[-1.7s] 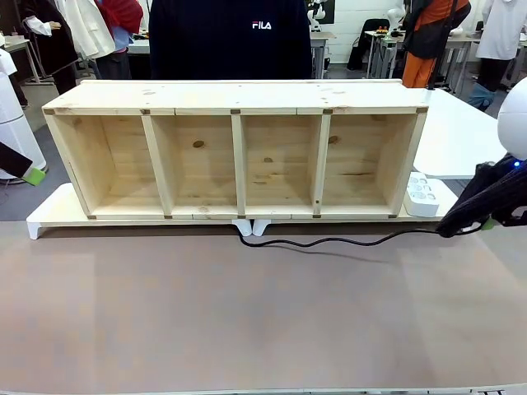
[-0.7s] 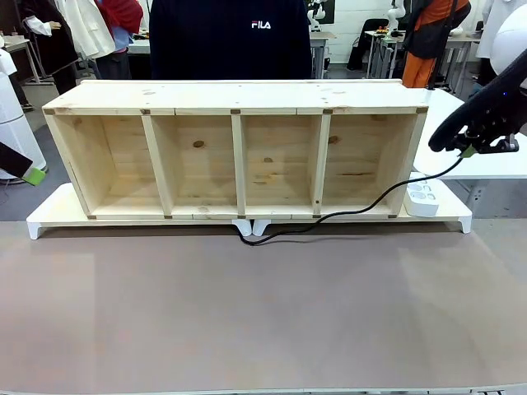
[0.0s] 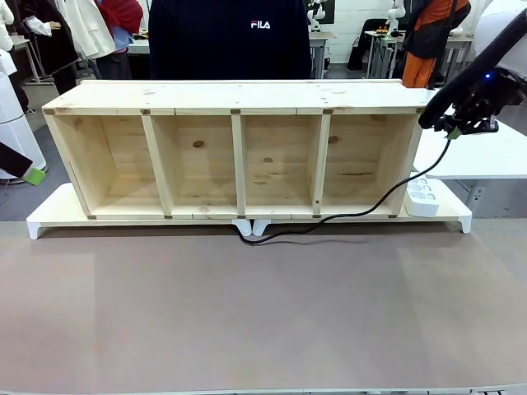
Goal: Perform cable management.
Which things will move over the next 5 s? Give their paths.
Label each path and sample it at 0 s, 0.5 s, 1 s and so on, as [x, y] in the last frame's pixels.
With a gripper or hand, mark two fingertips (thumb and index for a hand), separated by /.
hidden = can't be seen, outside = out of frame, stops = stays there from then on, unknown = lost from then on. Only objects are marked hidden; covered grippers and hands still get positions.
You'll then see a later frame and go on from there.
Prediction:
robot's right gripper: [450, 139]/[448, 133] [445, 135]/[443, 130] [453, 138]/[451, 133] [460, 140]/[456, 135] [467, 142]/[461, 138] [465, 142]/[458, 139] [465, 143]/[458, 139] [467, 133]/[460, 129] [470, 122]/[462, 121] [456, 115]/[449, 115] [456, 117]/[449, 117]

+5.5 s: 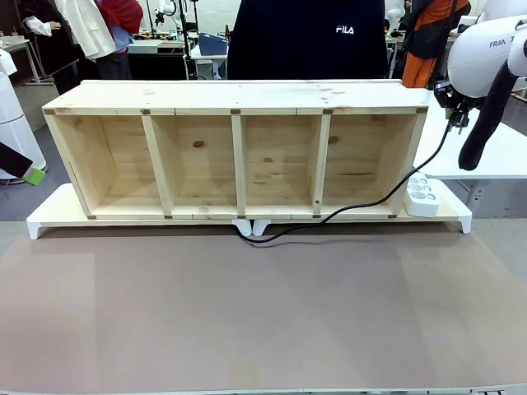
human hand: outside outside outside outside [434, 110]/[435, 130] [444, 115]/[440, 139] [447, 114]/[446, 138] [450, 119]/[449, 132] [450, 120]/[443, 126] [452, 123]/[441, 128] [450, 121]/[441, 131]
robot's right gripper: [457, 117]/[449, 117] [457, 117]/[449, 117] [457, 117]/[449, 117] [457, 117]/[449, 117] [457, 117]/[449, 117] [457, 117]/[449, 117] [457, 117]/[449, 117] [457, 117]/[449, 117] [457, 117]/[449, 117] [466, 118]/[445, 118] [478, 113]/[439, 112]

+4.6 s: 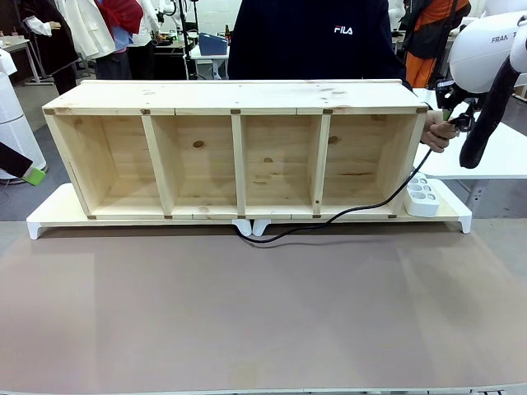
black power cable with plug: [369, 207] [371, 215] [373, 219] [373, 215] [370, 211] [365, 206] [374, 222] [394, 235] [403, 237] [375, 269] [365, 288]
human hand: [452, 123]/[441, 129] [449, 120]/[442, 131] [446, 118]/[436, 135] [445, 116]/[430, 136] [445, 117]/[436, 132] [451, 128]/[452, 140] [486, 143]/[497, 152] [515, 125]/[524, 135] [510, 100]/[519, 114] [430, 119]/[430, 134] [419, 168]/[433, 171]
robot's right gripper: [469, 118]/[444, 117] [481, 112]/[437, 111] stops

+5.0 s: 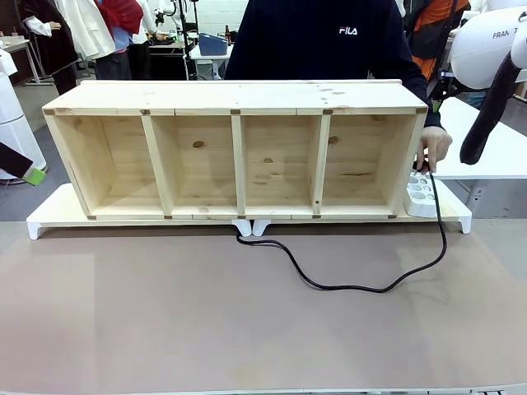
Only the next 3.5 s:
human hand: [419, 168]/[433, 171] [423, 177]/[438, 181] [427, 182]/[442, 187] [427, 182]/[445, 188] [423, 184]/[447, 188] [430, 187]/[472, 198] [431, 183]/[464, 197] outside

